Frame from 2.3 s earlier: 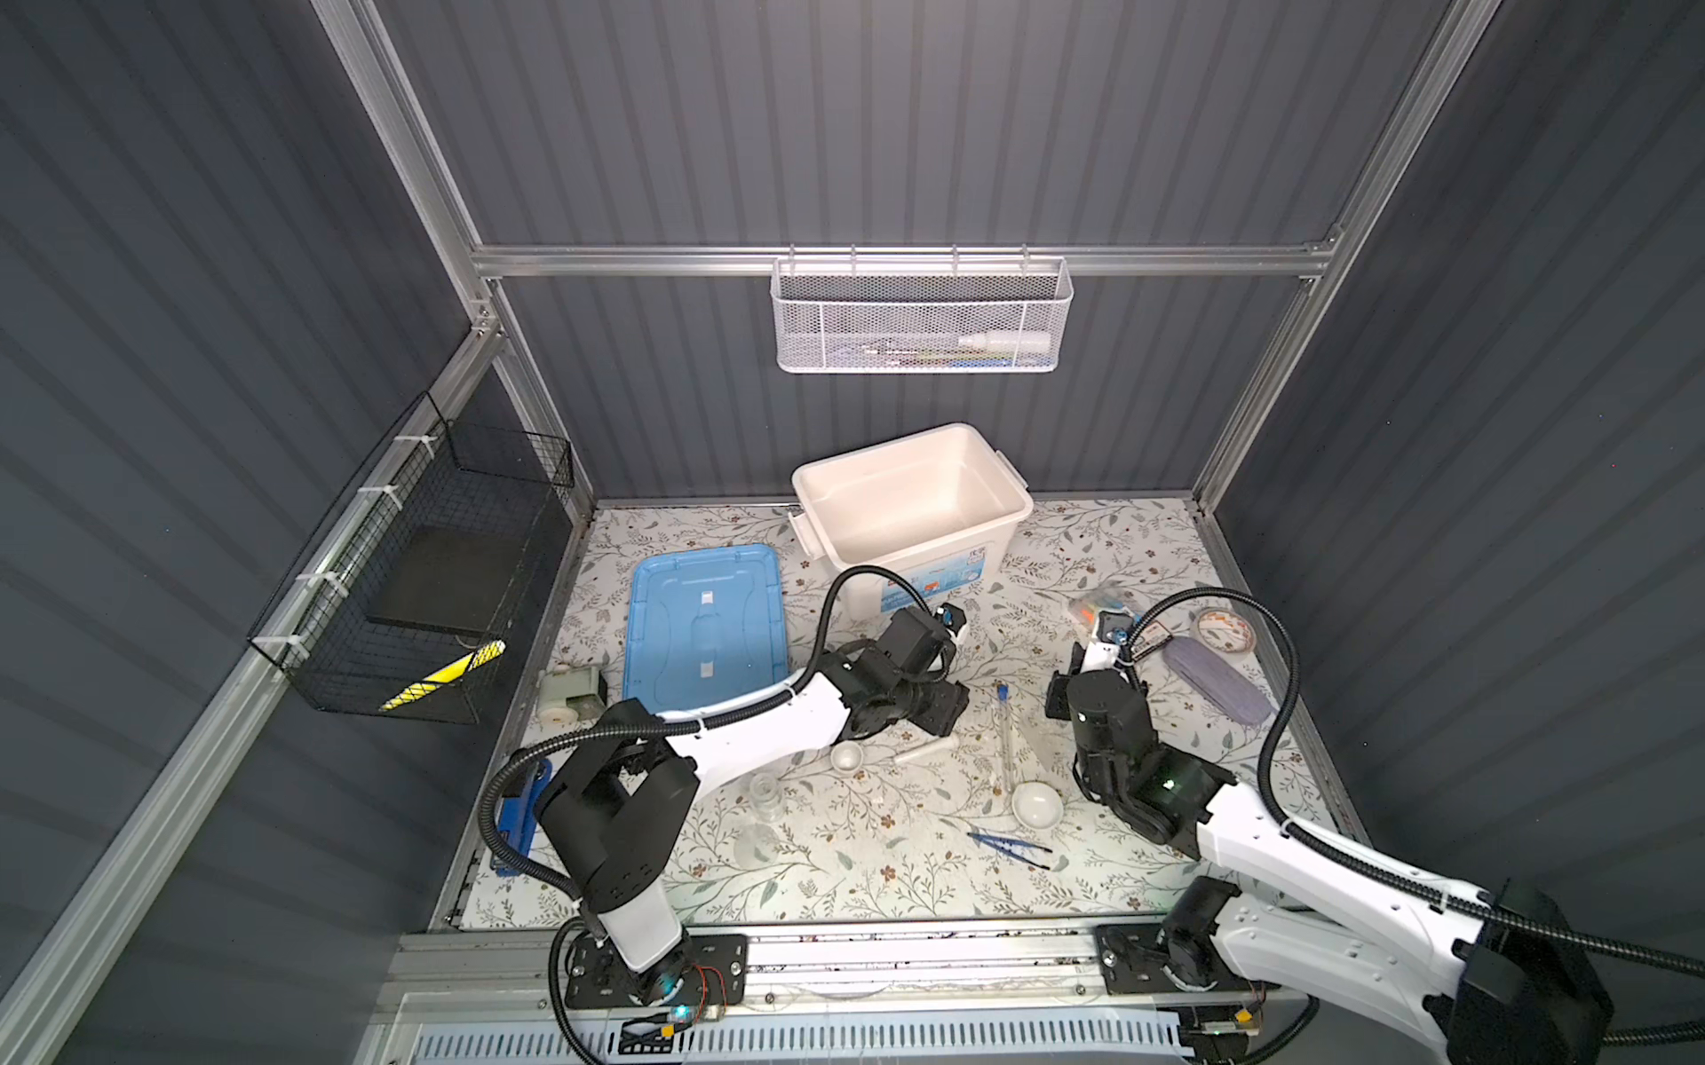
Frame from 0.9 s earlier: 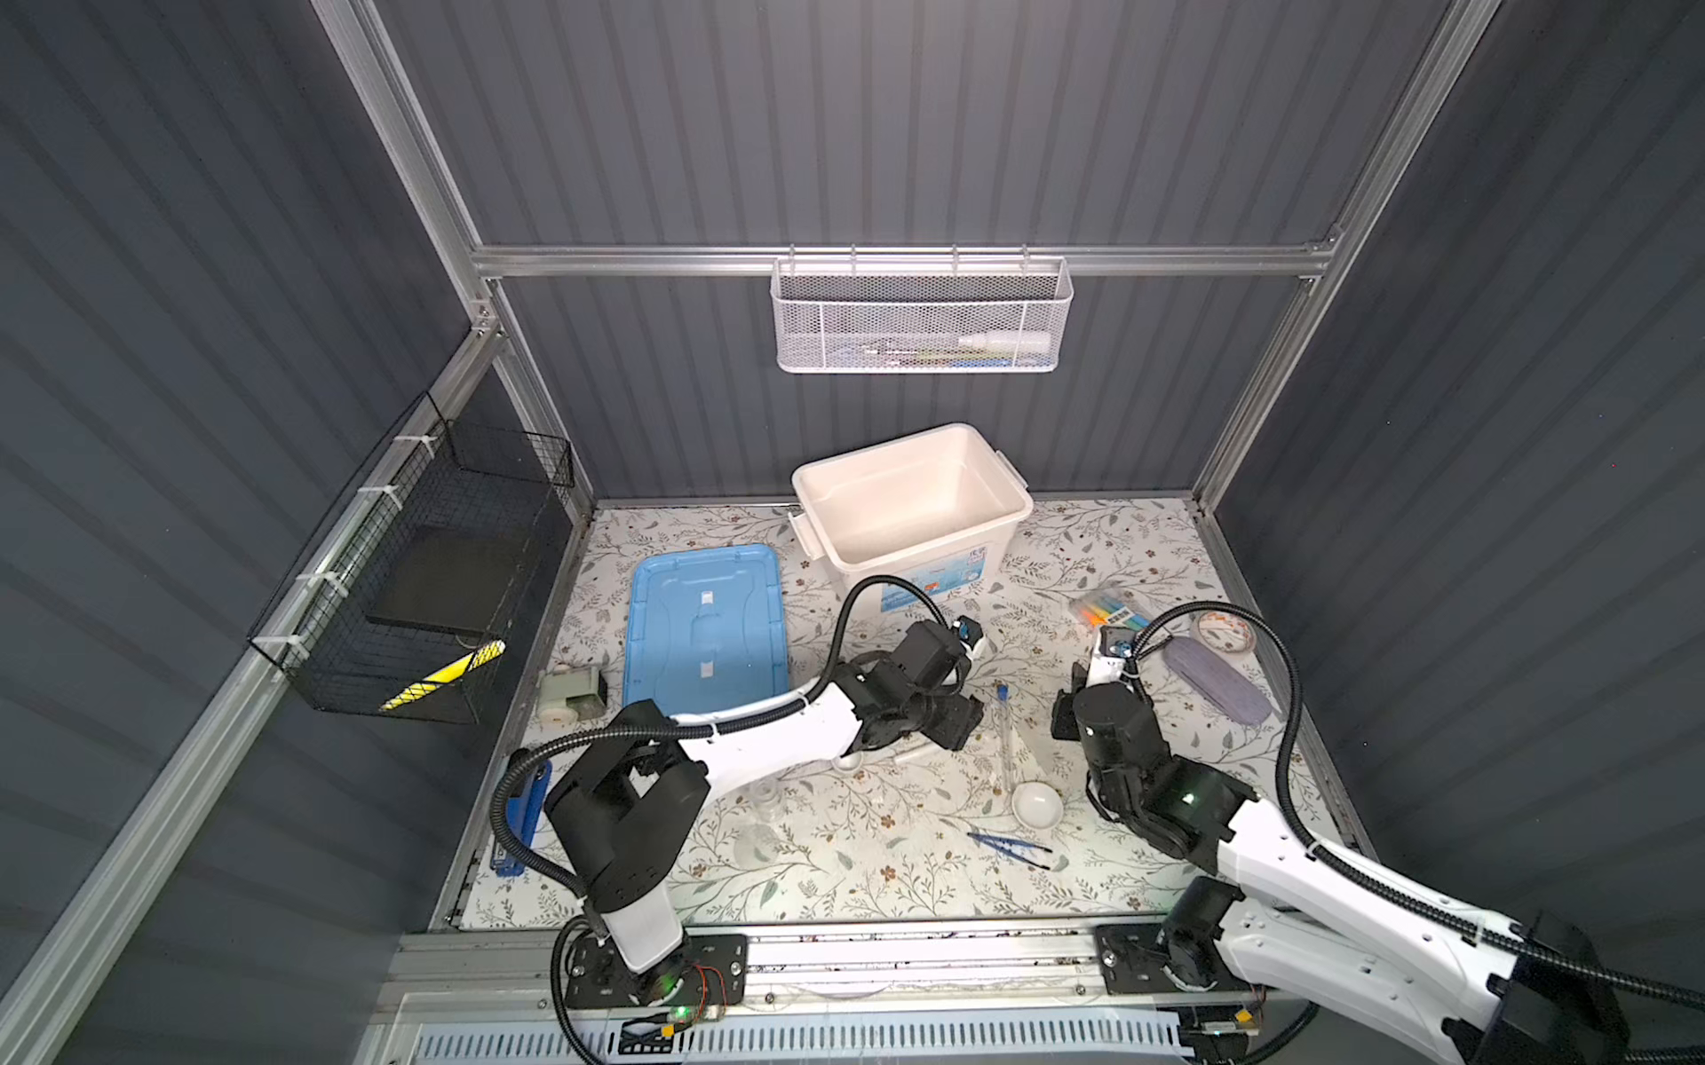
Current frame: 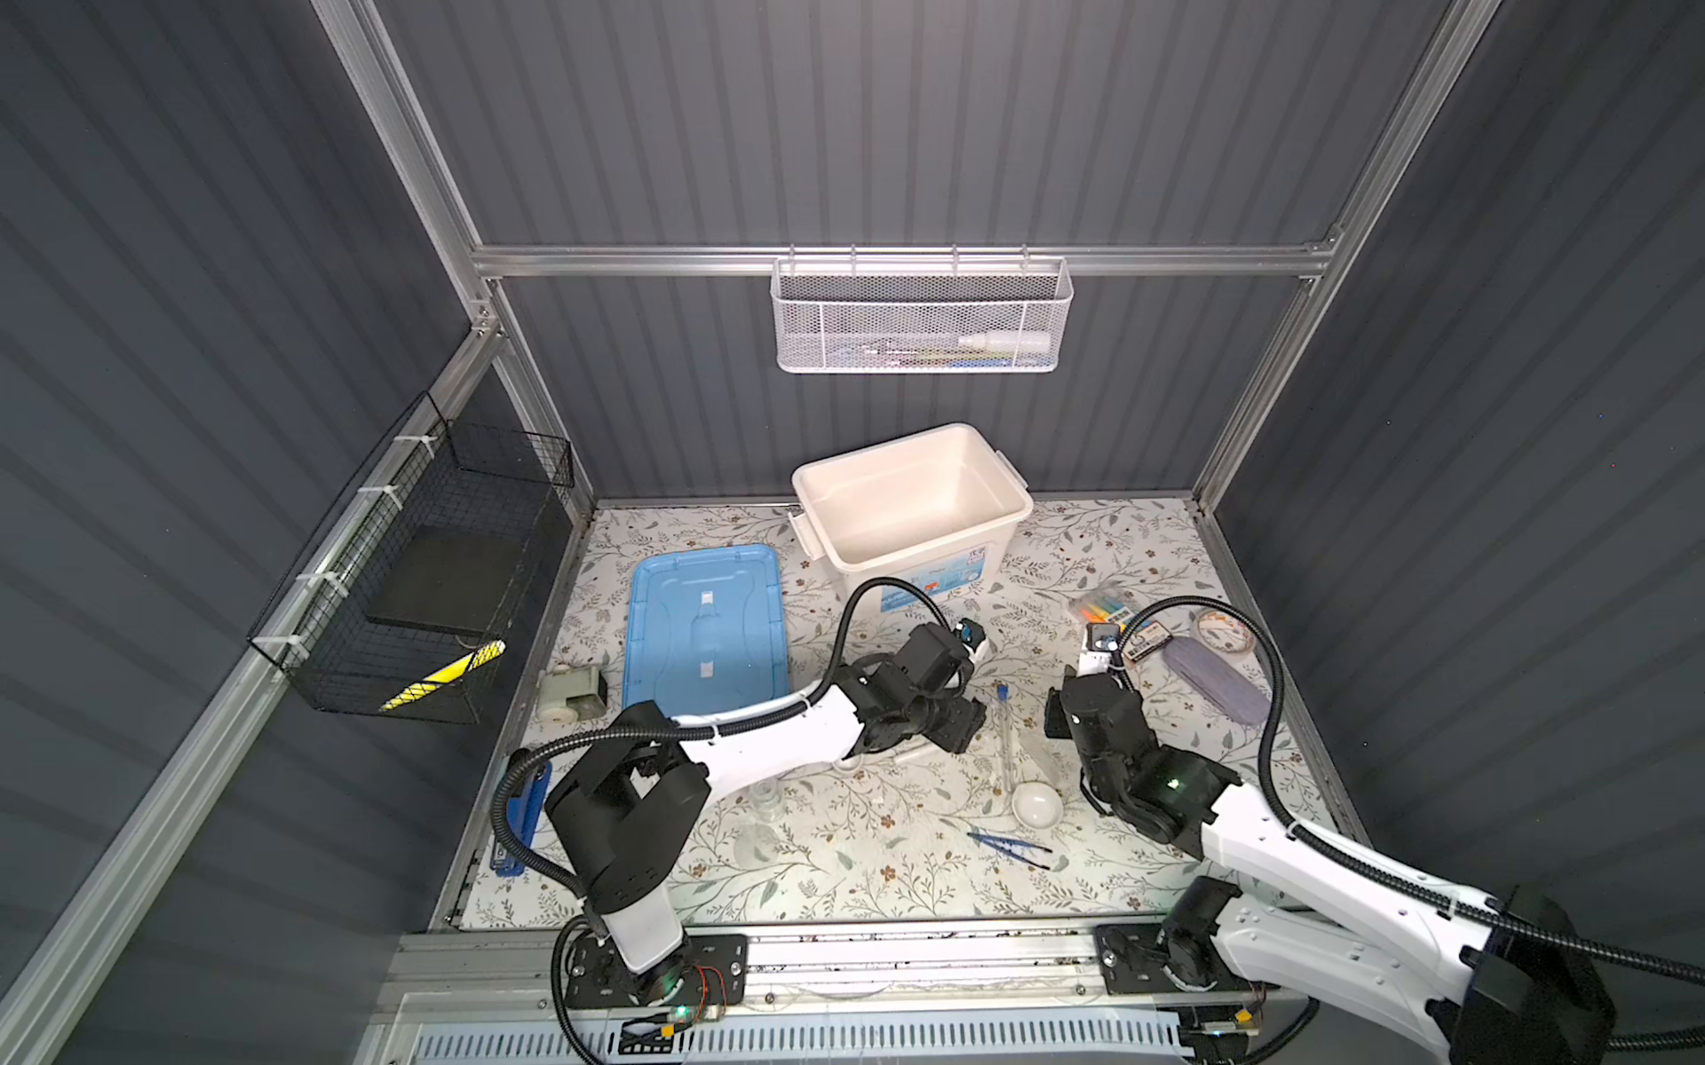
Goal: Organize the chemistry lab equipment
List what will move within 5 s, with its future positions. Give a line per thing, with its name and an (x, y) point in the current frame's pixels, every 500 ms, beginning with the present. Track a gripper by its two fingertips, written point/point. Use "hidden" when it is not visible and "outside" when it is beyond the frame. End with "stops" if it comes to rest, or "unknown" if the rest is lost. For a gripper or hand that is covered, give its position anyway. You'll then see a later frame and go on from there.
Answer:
left gripper: (986, 711)/(964, 751) (997, 714)/(976, 752) (1010, 717)/(989, 755) (1023, 723)/(1002, 760) (1028, 724)/(1006, 760) (1027, 721)/(1007, 755) (1024, 716)/(1007, 750) (1020, 706)/(1005, 738) stops
right gripper: (1052, 687)/(1079, 674) (1055, 673)/(1083, 665) (1061, 658)/(1089, 657) (1078, 649)/(1080, 677) (1088, 645)/(1082, 684) (1096, 646)/(1091, 686) (1104, 651)/(1099, 691) (1106, 655)/(1101, 695) (1108, 658)/(1103, 698) stops

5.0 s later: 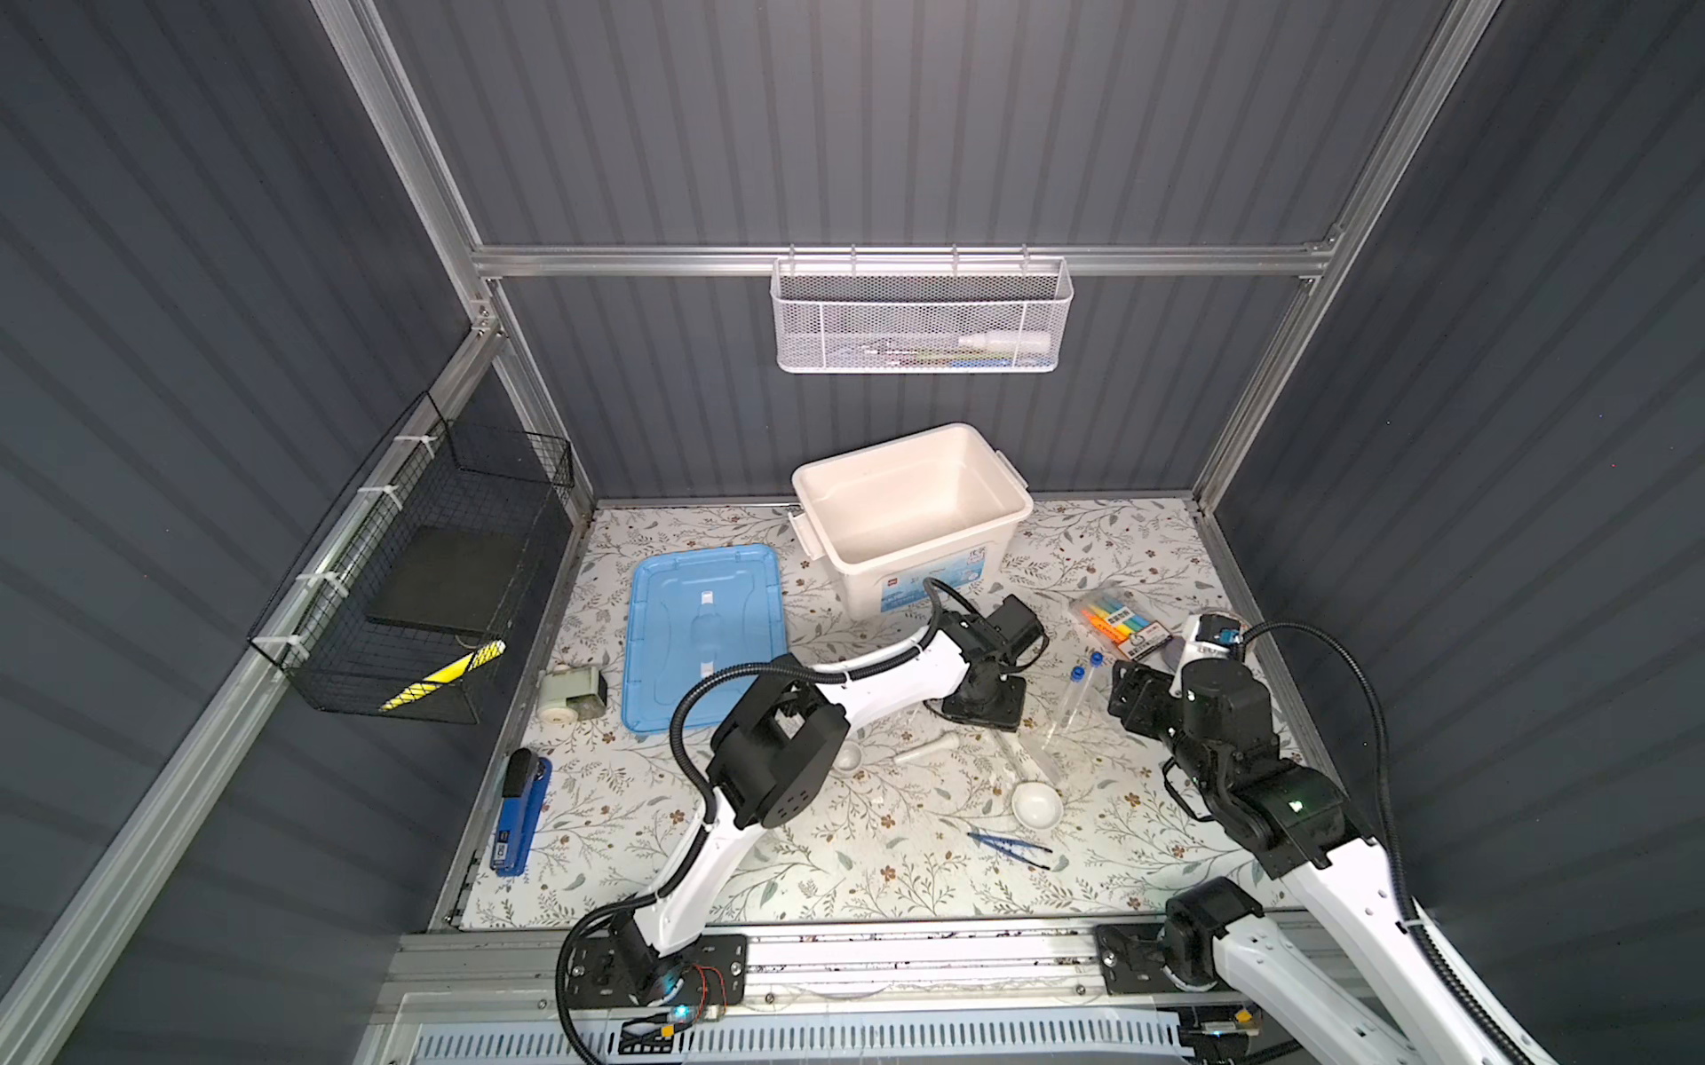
blue-capped test tube: (1002, 738) (1001, 737) (998, 734) (992, 730) (978, 709) (966, 692) (963, 688) (968, 675) (980, 648) (993, 627) (1006, 618)
left gripper: (1023, 700)/(1012, 730) (1021, 703)/(1010, 732) (1025, 701)/(1014, 730) (1021, 703)/(1007, 730) (1009, 683)/(995, 708) (997, 669)/(983, 693) (987, 682)/(974, 706) (987, 683)/(973, 706) (989, 670)/(975, 695) (992, 660)/(976, 690) (996, 658)/(983, 690)
right gripper: (1116, 663)/(1111, 706) (1120, 666)/(1114, 709) (1127, 669)/(1119, 711) (1129, 671)/(1121, 713) (1131, 672)/(1123, 715) (1132, 674)/(1124, 716) (1130, 672)/(1122, 714) (1115, 660)/(1112, 702) (1087, 636)/(1091, 675) (1054, 612)/(1070, 644) (1028, 585)/(1038, 604)

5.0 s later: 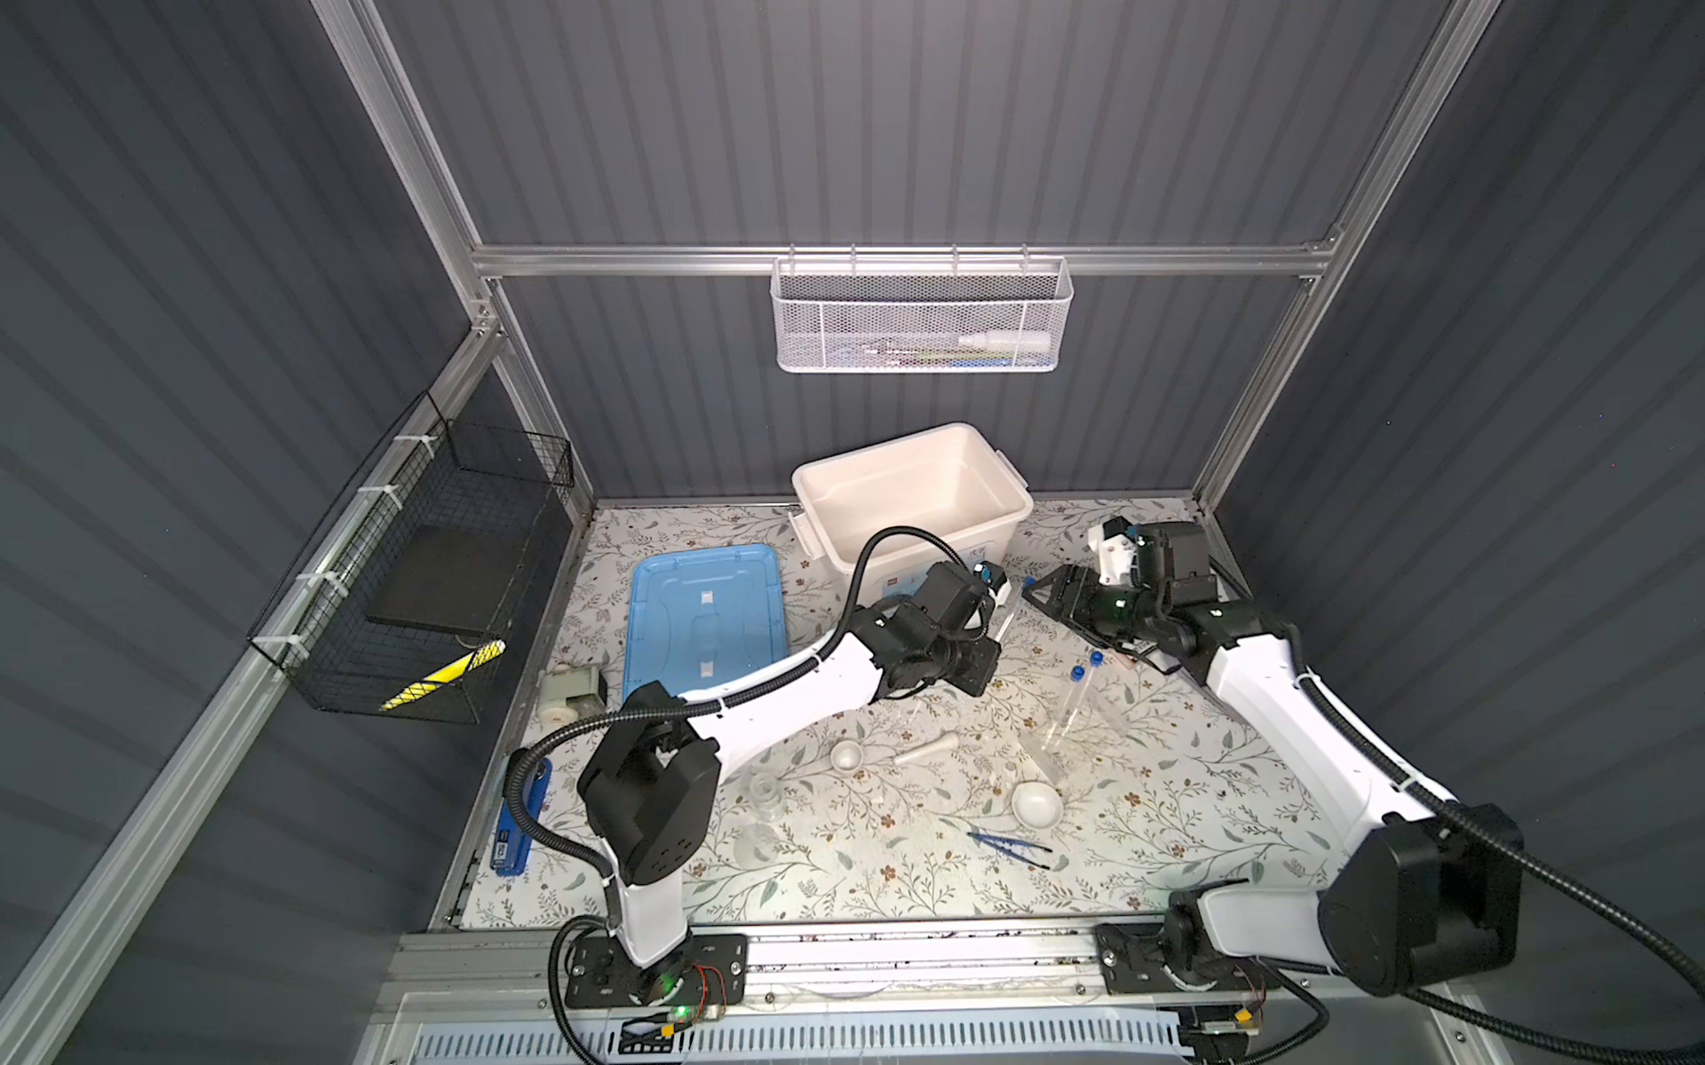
blue-capped test tube: (1007, 618) (1012, 618) (1018, 618) (1021, 619) (1030, 620) (1049, 631) (1053, 658) (1049, 692) (1042, 718) stops
left gripper: (996, 658)/(983, 690) (1002, 660)/(986, 695) (1002, 663)/(986, 700) (1003, 664)/(984, 705) (1009, 666)/(986, 708) (1008, 659)/(987, 702) (982, 643)/(969, 688) (968, 640)/(959, 685) (961, 645)/(954, 691) stops
right gripper: (1026, 583)/(1036, 602) (1020, 580)/(1031, 596) (1023, 583)/(1034, 596) (1026, 583)/(1037, 596) (1037, 583)/(1047, 596) (1054, 594)/(1066, 605) (1053, 620)/(1068, 627) (1049, 647)/(1064, 652) (1044, 666)/(1058, 671) stops

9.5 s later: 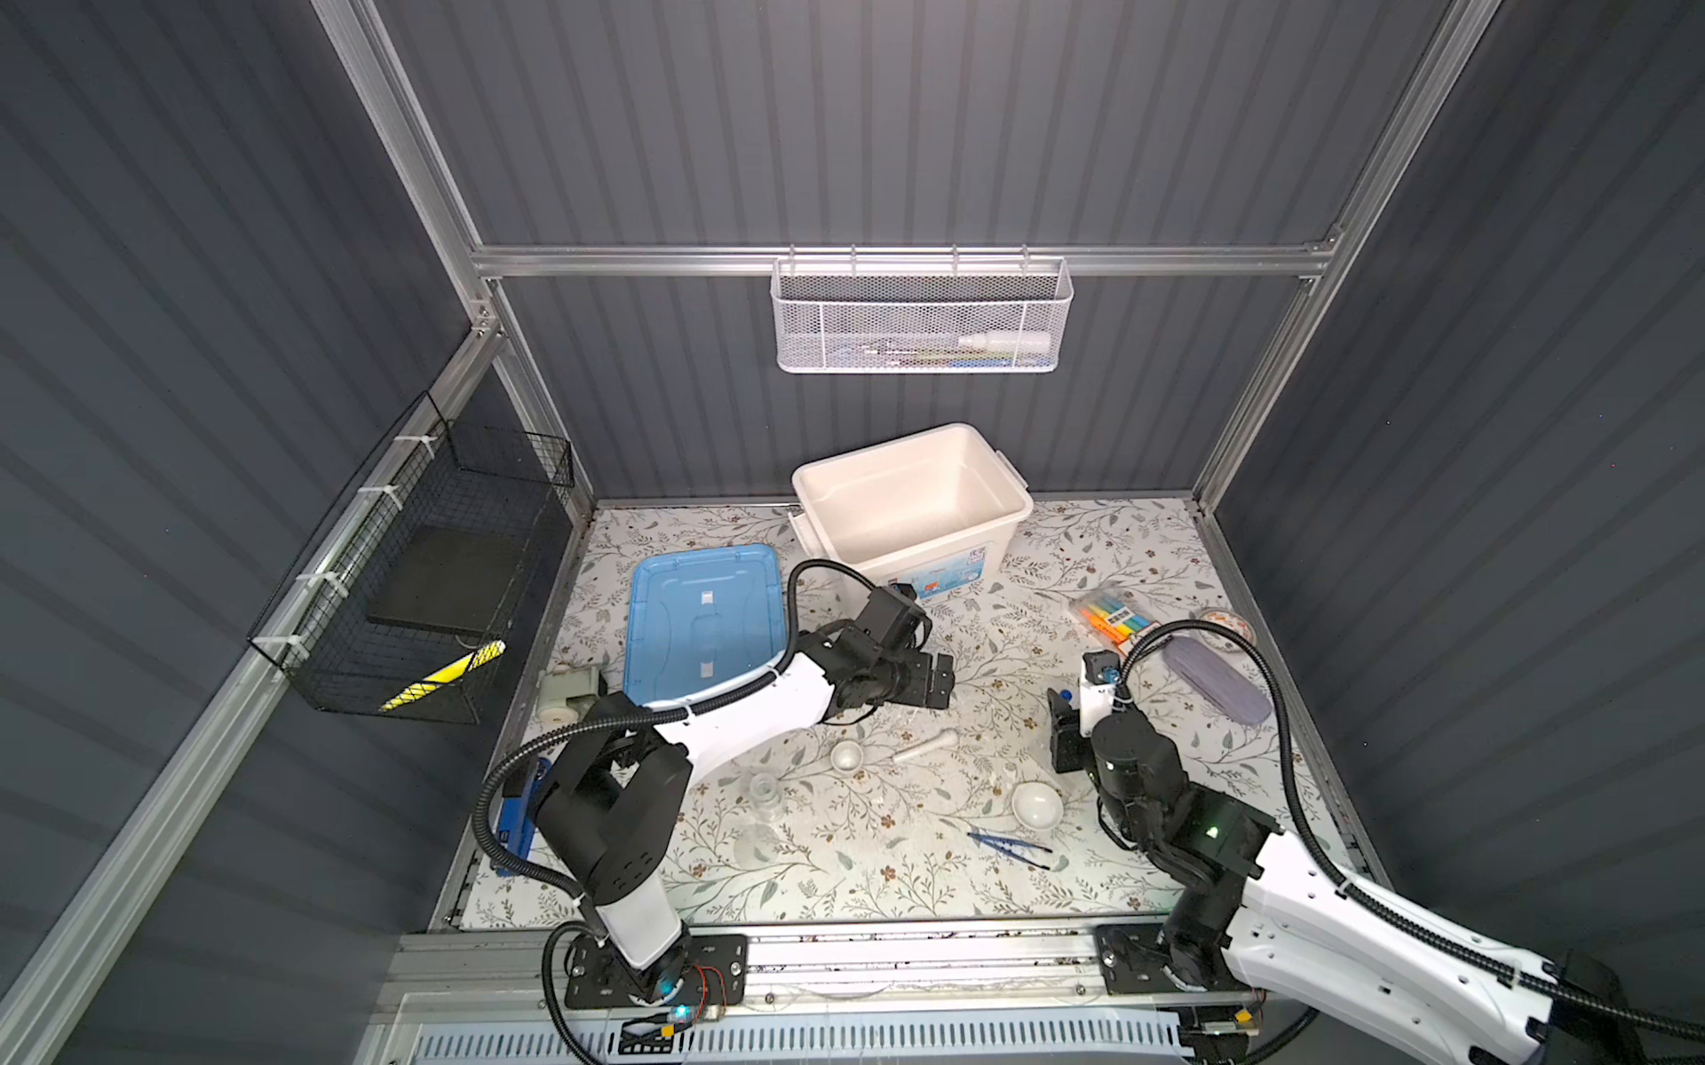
white plastic bin: (911, 517) (911, 517) (911, 517) (911, 517) (911, 517) (914, 516) (922, 516) (921, 529) (919, 552) stops
left gripper: (954, 660)/(948, 706) (948, 666)/(940, 711) (930, 661)/(924, 709) (886, 617)/(885, 665) (863, 541)/(870, 589) (855, 518)/(862, 562) (855, 514)/(860, 554) (850, 520)/(855, 560) (842, 530)/(849, 571) (836, 561)/(843, 602) (829, 624)/(833, 663)
right gripper: (1050, 690)/(1076, 692) (1039, 650)/(1044, 708) (1018, 647)/(1025, 706) (1026, 591)/(1030, 641) (1038, 505)/(1038, 543) (1041, 469)/(1033, 500) (1024, 481)/(1016, 501) (1030, 508)/(1018, 527) (1035, 544)/(1021, 563) (1037, 551)/(1030, 572) (1040, 543)/(1046, 570)

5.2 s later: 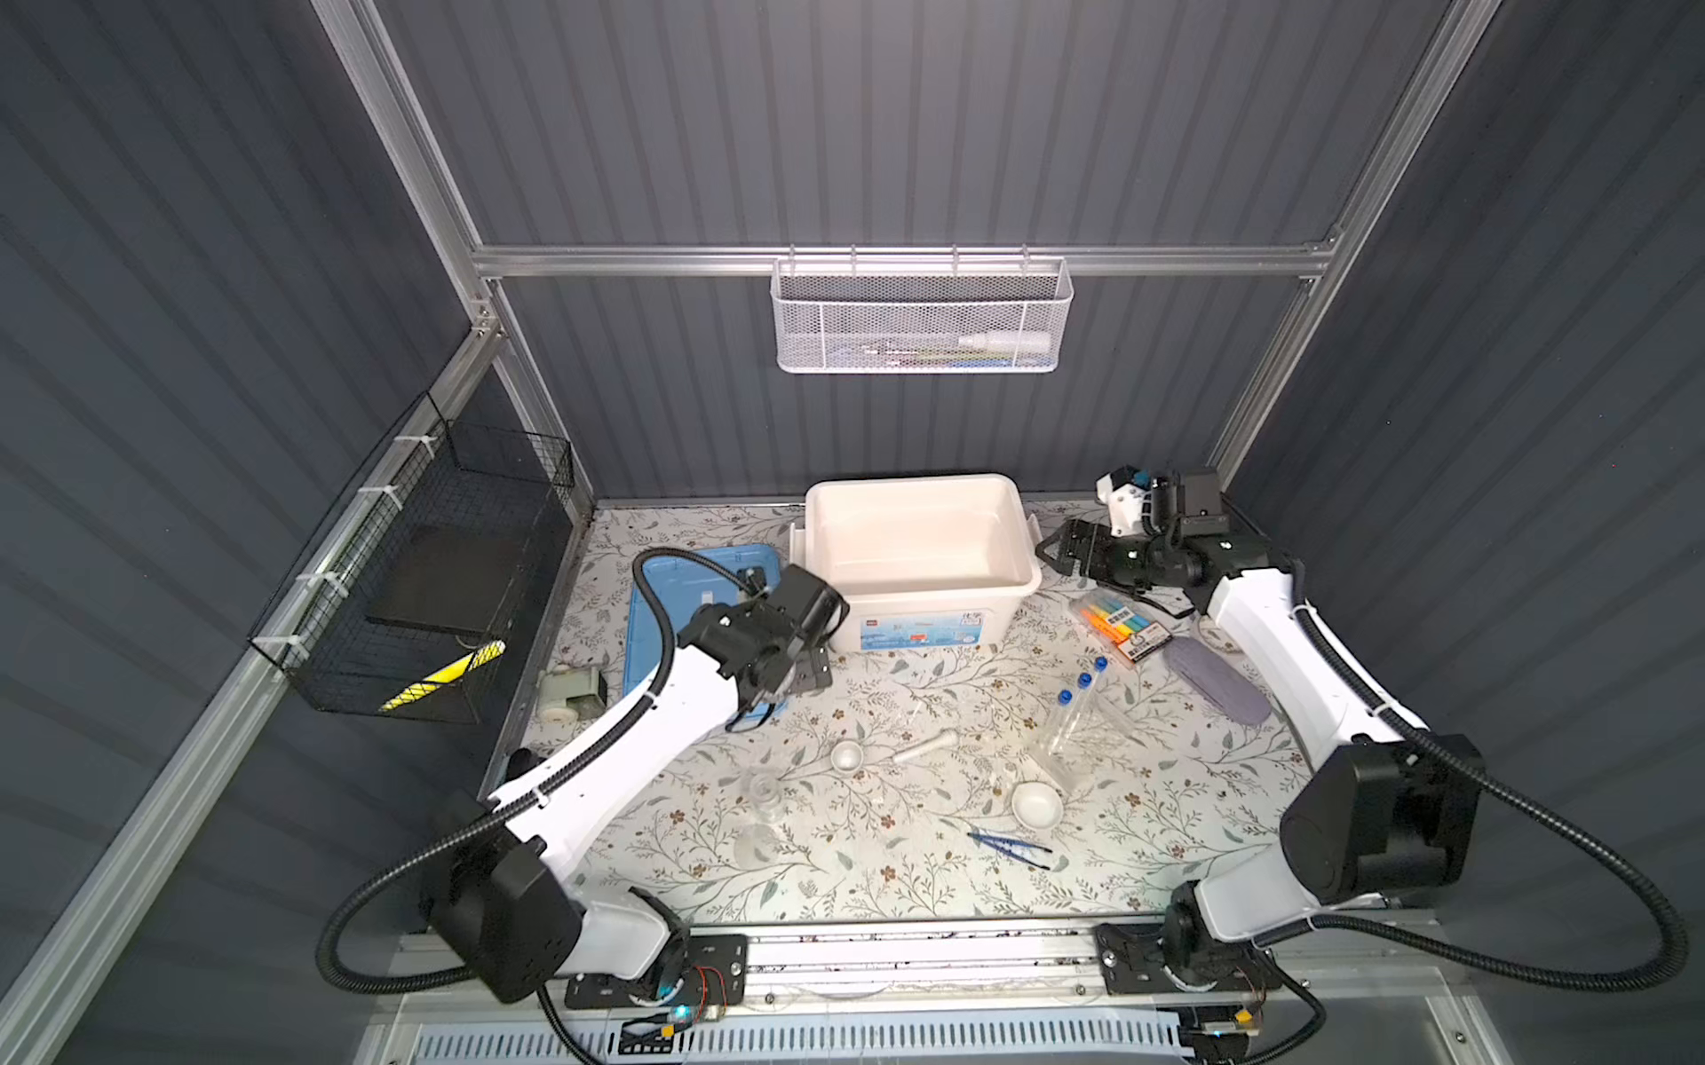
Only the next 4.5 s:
left gripper: (826, 650)/(828, 687) (813, 725)/(812, 756) (805, 753)/(801, 782) (803, 759)/(798, 788) (802, 766)/(796, 792) (802, 769)/(794, 793) (803, 768)/(795, 792) (808, 757)/(801, 781) (831, 702)/(826, 726) (870, 620)/(864, 646)
right gripper: (1042, 540)/(1052, 570) (1043, 561)/(1064, 591) (1047, 568)/(1068, 599) (1047, 570)/(1068, 600) (1047, 570)/(1068, 602) (1047, 570)/(1068, 602) (1047, 572)/(1068, 603) (1047, 575)/(1068, 604) (1046, 574)/(1067, 603) (1039, 563)/(1060, 592)

